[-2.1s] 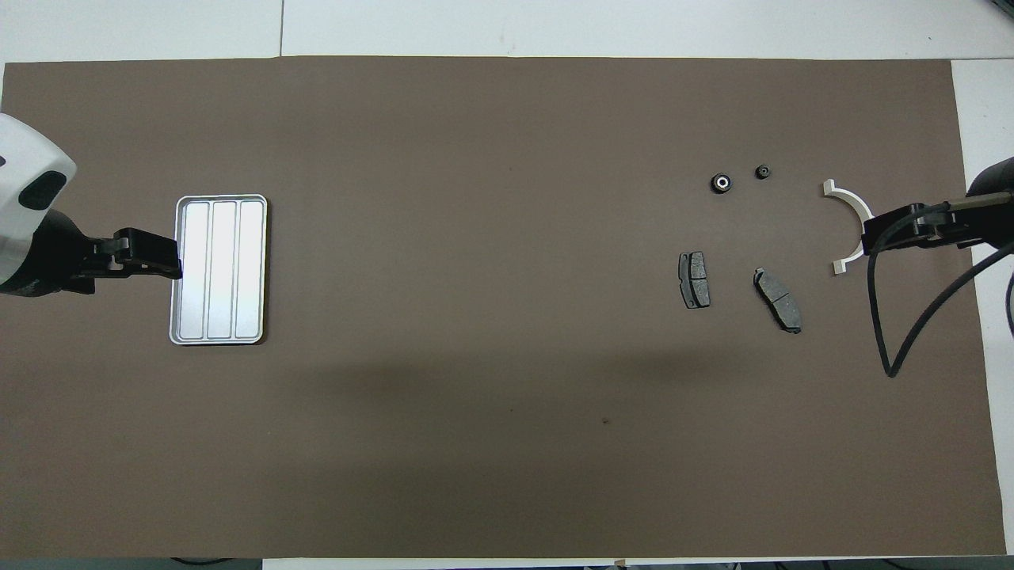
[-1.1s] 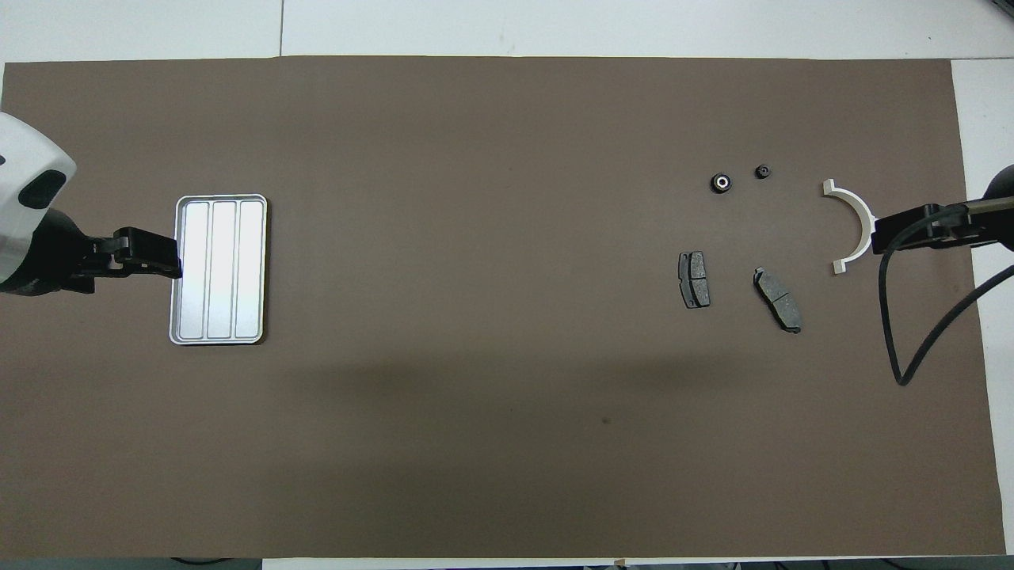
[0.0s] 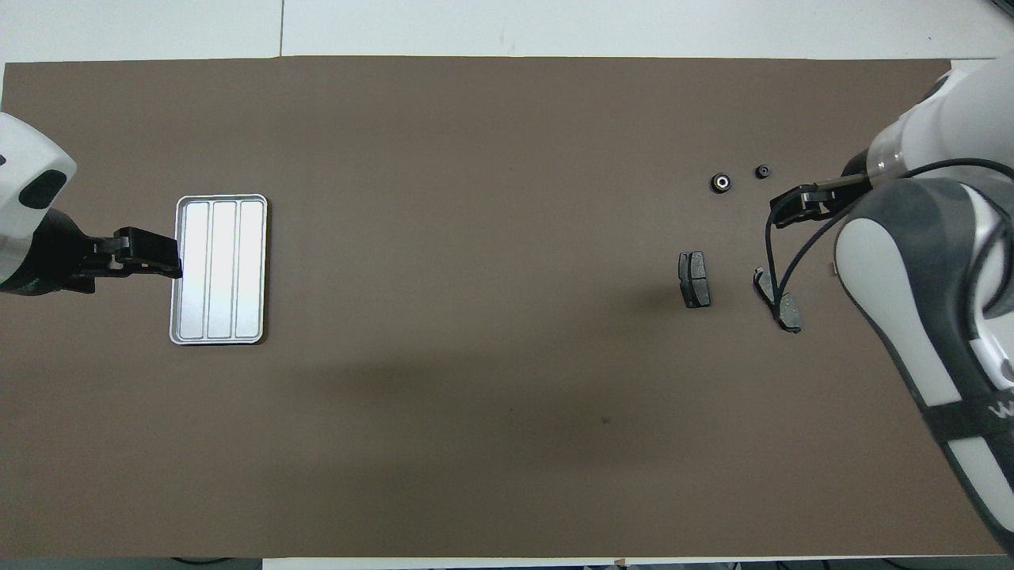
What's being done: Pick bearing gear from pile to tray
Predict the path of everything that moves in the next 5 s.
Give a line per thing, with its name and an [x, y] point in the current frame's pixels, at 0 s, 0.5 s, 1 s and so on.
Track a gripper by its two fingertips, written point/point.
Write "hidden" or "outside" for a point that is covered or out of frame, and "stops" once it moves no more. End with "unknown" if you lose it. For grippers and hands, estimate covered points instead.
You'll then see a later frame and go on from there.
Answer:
robot's right gripper: [850, 212]/[778, 219] [790, 202]/[729, 205] [760, 184]/[704, 187] [746, 172]/[692, 175] [745, 185]/[696, 183] [739, 186]/[699, 184] [736, 185]/[715, 184] [737, 188]/[716, 186] [750, 185]/[725, 185] [552, 250]/[527, 239] [451, 288]/[432, 277]

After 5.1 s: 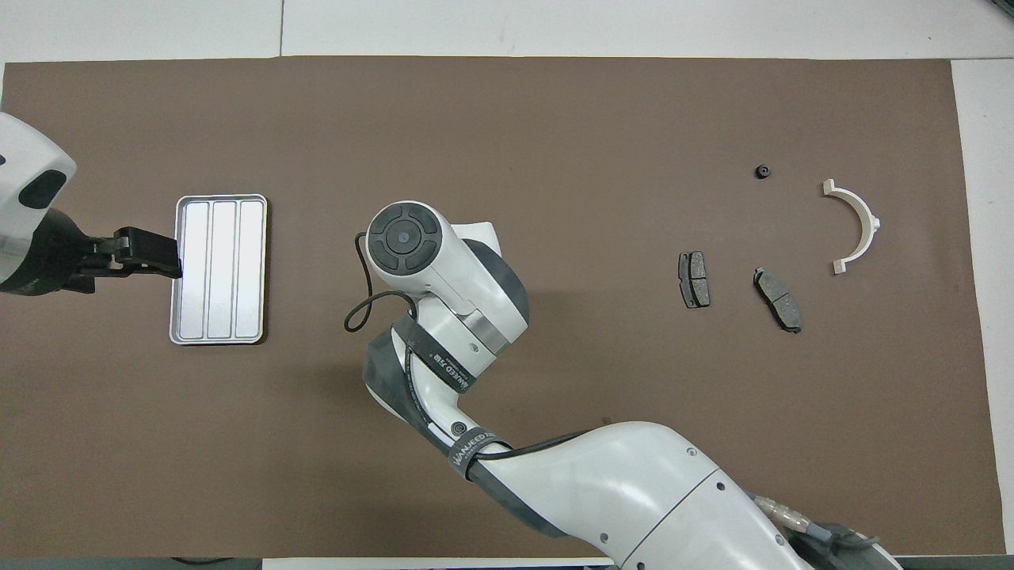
robot's left gripper: [172, 267]/[89, 281] [172, 267]/[89, 281] [172, 267]/[89, 281] [294, 247]/[223, 273] [461, 232]/[407, 254] [468, 258]/[424, 278] [467, 272]/[436, 287] [460, 275]/[442, 283] [437, 267]/[418, 276] [302, 263]/[278, 271] [191, 269]/[167, 273]
robot's right gripper: [453, 285]/[436, 275] [459, 284]/[442, 273] [524, 255]/[473, 228] [765, 163]/[695, 154] [830, 169]/[768, 162] [807, 168]/[750, 162] [790, 176]/[736, 167] [780, 174]/[742, 167] [772, 173]/[749, 169] [767, 172]/[753, 170] [774, 177]/[760, 174]

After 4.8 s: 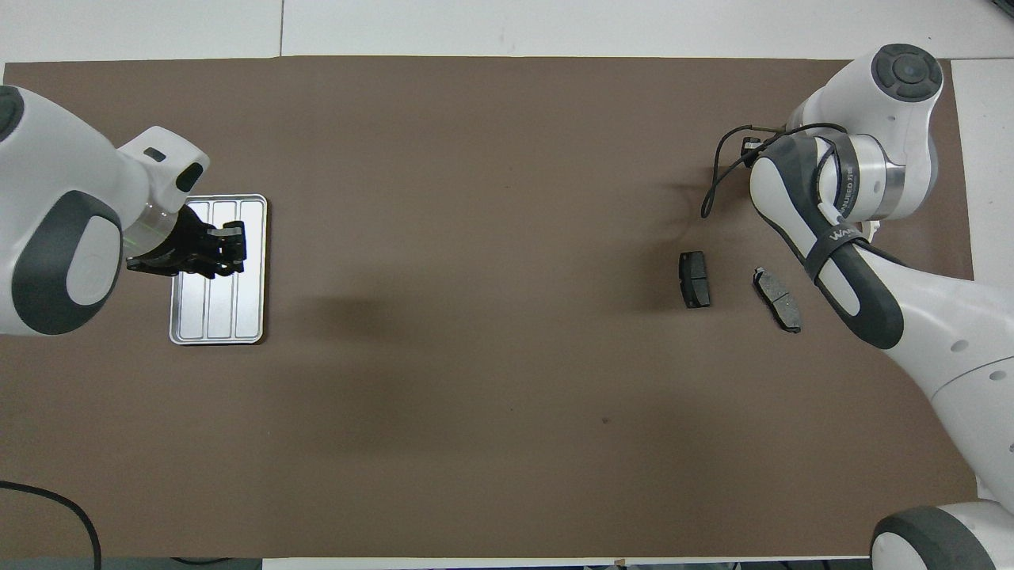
larger black bearing gear: hidden [187, 279] [204, 281] [217, 279] [218, 276] hidden hidden [217, 275] stops
robot's left gripper: [235, 263]/[211, 269] [180, 272]/[157, 277] [204, 280]/[184, 284] [222, 273]/[202, 278] [236, 271]/[195, 279] [253, 261]/[195, 272] [328, 248]/[271, 269] [446, 284]/[399, 314] [469, 287]/[432, 313] [474, 290]/[441, 313] [463, 302]/[450, 311]
robot's right gripper: [767, 174]/[754, 171] [786, 173]/[770, 170] [640, 234]/[622, 228] [504, 287]/[490, 278] [468, 313]/[457, 305] [467, 308]/[456, 300] [536, 261]/[490, 226] [667, 197]/[607, 170] [739, 177]/[676, 165] [830, 186]/[761, 188] [936, 234]/[850, 238]

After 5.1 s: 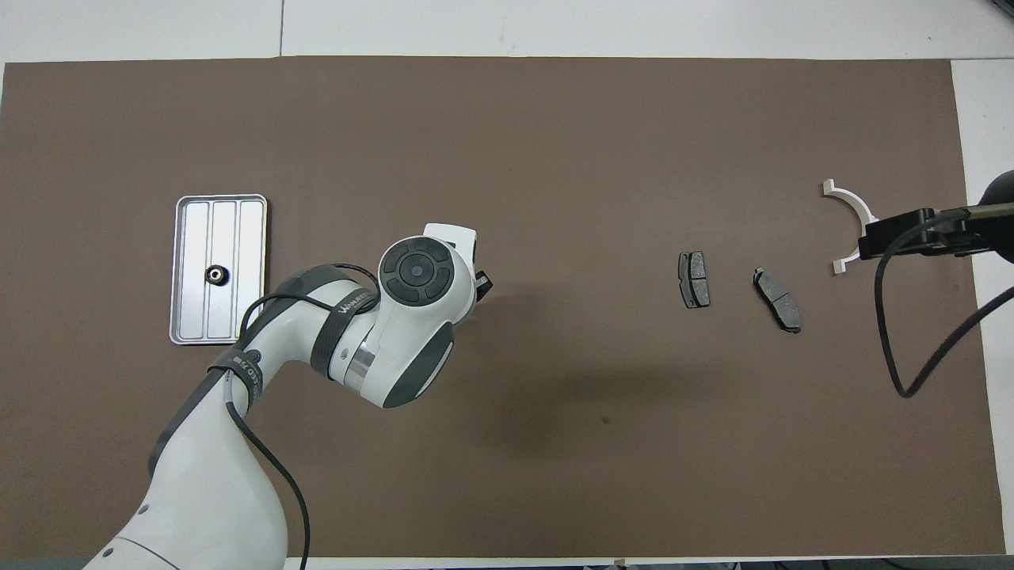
robot's left gripper: [460, 304]/[449, 312] [341, 297]/[327, 304] [192, 293]/[177, 297] [195, 297]/[180, 302] [209, 306]/[195, 311] [218, 307]/[205, 312] [229, 302]/[191, 315] [179, 287]/[115, 309] [147, 285]/[73, 307] [137, 279]/[60, 301] [100, 254]/[16, 278]
robot's right gripper: [955, 246]/[866, 248] [966, 248]/[877, 251] [981, 243]/[888, 248] [976, 245]/[884, 250] [974, 245]/[883, 251] [968, 245]/[878, 251] stops

